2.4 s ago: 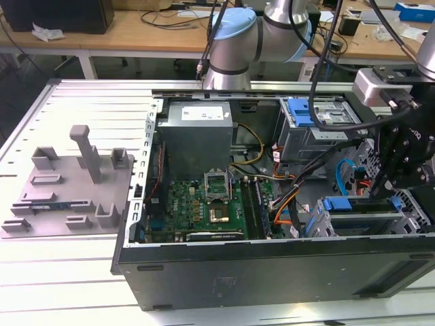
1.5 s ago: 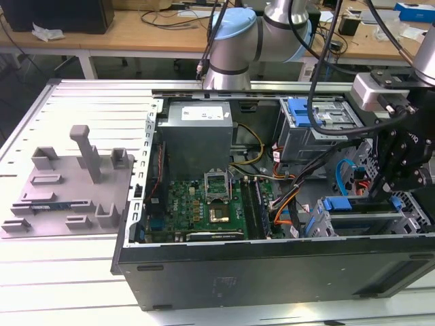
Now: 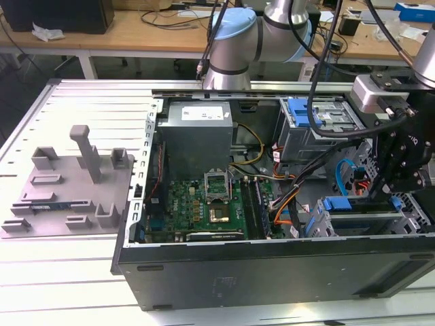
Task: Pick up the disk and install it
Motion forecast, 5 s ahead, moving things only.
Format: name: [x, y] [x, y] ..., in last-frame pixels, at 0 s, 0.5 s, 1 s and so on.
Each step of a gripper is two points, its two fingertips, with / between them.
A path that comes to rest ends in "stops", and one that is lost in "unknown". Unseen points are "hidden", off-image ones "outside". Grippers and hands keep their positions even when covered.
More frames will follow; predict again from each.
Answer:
gripper: [378, 193]/[380, 196] [378, 193]/[380, 197] [378, 194]/[380, 198] [378, 195]/[380, 199] [378, 195]/[380, 199] [378, 196]/[380, 199] [378, 194]/[380, 198] [385, 182]/[390, 190] [392, 174]/[396, 182] stops

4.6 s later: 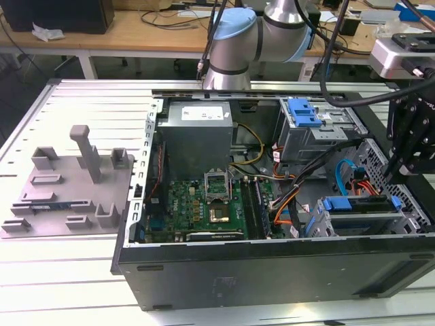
gripper: [392, 174]/[397, 181] [393, 176]/[395, 179] [394, 175]/[396, 178] [394, 175]/[396, 178] [394, 175]/[396, 178] [390, 169]/[392, 172] [385, 160]/[387, 163] [378, 150]/[383, 155] [375, 146]/[382, 153] [368, 148]/[375, 156] [369, 157]/[376, 165]

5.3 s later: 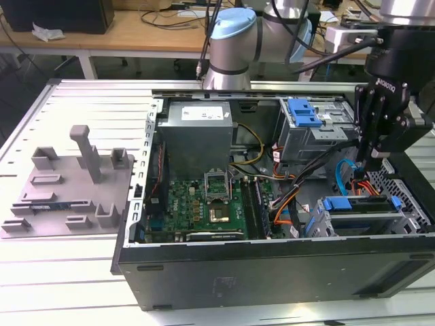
gripper: [365, 160]/[372, 168] [363, 163]/[369, 171] [361, 164]/[367, 173] [361, 165]/[366, 175] [360, 167]/[366, 176] [359, 169]/[365, 178] [360, 172]/[362, 175] [361, 172]/[362, 175] [361, 174]/[363, 176] [366, 180]/[368, 183] [370, 183]/[372, 186]

